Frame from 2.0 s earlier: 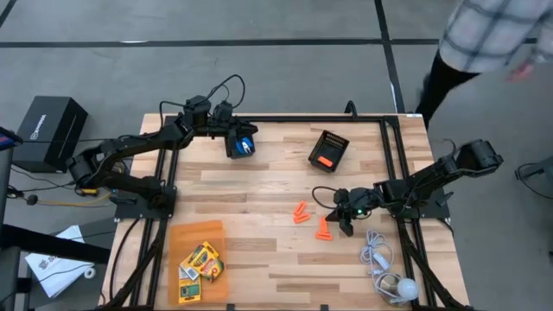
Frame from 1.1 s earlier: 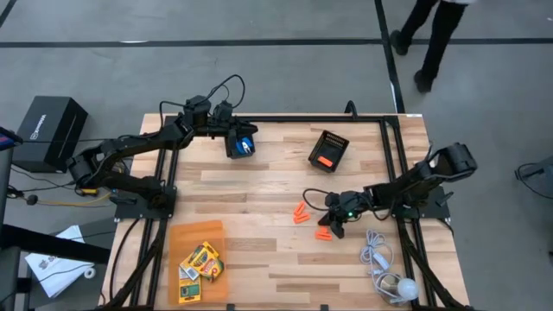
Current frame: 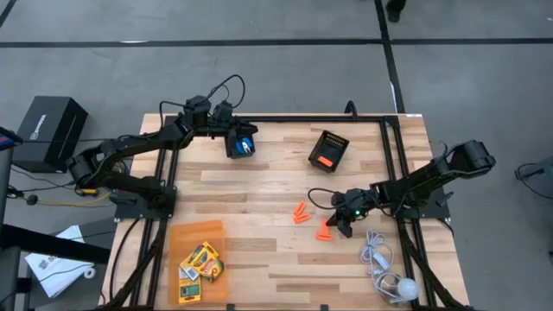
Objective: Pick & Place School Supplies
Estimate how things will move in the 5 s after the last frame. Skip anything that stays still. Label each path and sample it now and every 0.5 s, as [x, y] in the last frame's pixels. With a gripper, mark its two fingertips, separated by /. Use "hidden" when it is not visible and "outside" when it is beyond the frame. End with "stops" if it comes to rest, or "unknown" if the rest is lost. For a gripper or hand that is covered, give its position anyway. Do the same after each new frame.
robot's right gripper: [326, 225]/[326, 225] [327, 227]/[327, 227] [330, 227]/[330, 227] [331, 228]/[331, 228] [332, 229]/[332, 229] [332, 228]/[332, 228] [331, 228]/[331, 228] [329, 224]/[329, 224] [331, 227]/[331, 227] [325, 214]/[325, 214] [311, 198]/[311, 198]

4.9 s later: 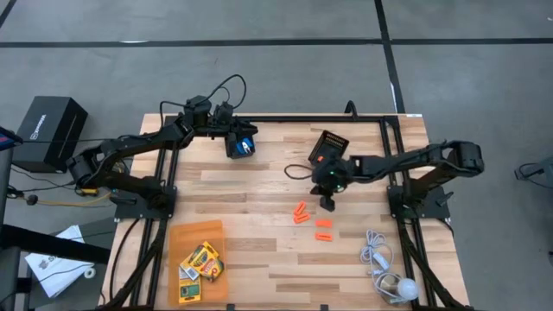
robot's right gripper: [311, 193]/[311, 193] [316, 222]/[316, 222] [315, 216]/[315, 216] [320, 225]/[320, 225] [323, 225]/[323, 225] [313, 219]/[313, 219] [312, 211]/[312, 211] [304, 185]/[304, 185] [320, 201]/[320, 195] [320, 223]/[319, 214] [317, 228]/[316, 219]

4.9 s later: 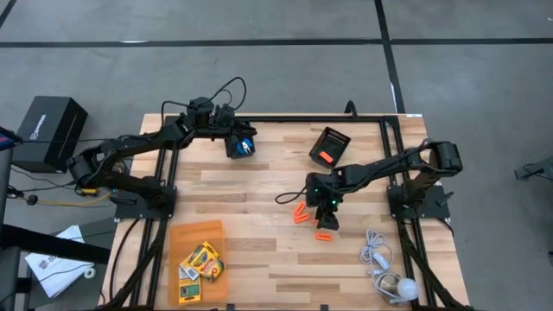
robot's right gripper: [318, 229]/[317, 220] [317, 226]/[316, 218] [317, 228]/[317, 220] [315, 223]/[315, 216] [319, 218]/[320, 210] [318, 217]/[318, 216] [317, 214]/[317, 214] [317, 214]/[317, 214] [319, 215]/[319, 215] [315, 214]/[315, 214] [315, 201]/[315, 201]

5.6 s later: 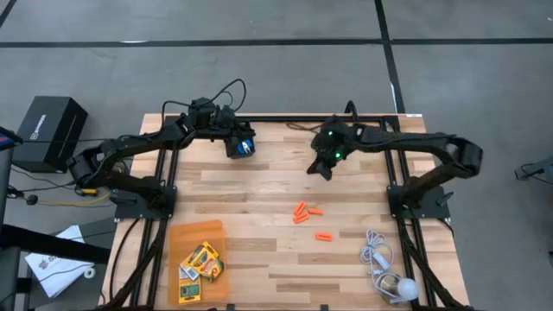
orange marker cap: [315, 211] [315, 211] [315, 211] [314, 210] [314, 210] [314, 210] [314, 210] [311, 201] [317, 165] [330, 132] [332, 140]
robot's right gripper: [306, 174]/[307, 173] [317, 186]/[319, 176] [313, 211]/[314, 201] [316, 216]/[318, 207] [312, 215]/[314, 206] [315, 216]/[317, 208] [315, 217]/[318, 210] [315, 209]/[316, 208] [309, 169]/[309, 168] [330, 137]/[331, 136] [332, 141]/[334, 140]

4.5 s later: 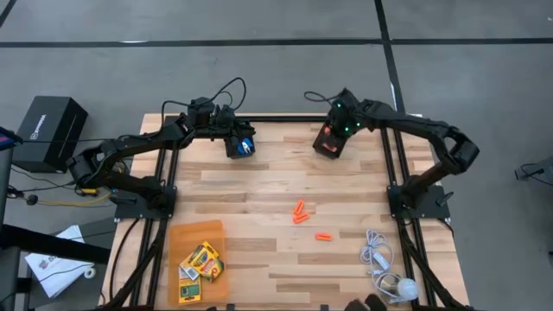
orange marker cap: [330, 132] [332, 140] stops
robot's left gripper: [255, 129]/[255, 132] [255, 129]/[255, 132] [256, 130]/[256, 133] [269, 140]/[269, 143] [284, 190]/[283, 190] [297, 198]/[297, 199] [295, 203]/[295, 203] [299, 204]/[299, 204] [298, 206]/[298, 206] [305, 204]/[305, 204] [303, 207]/[303, 207]
robot's right gripper: [330, 137]/[331, 136] [332, 141]/[334, 140] [323, 133]/[331, 130] [300, 123]/[300, 123] [299, 125]/[299, 125] [331, 108]/[331, 108] [338, 114]/[338, 114] [337, 117]/[337, 117] stops

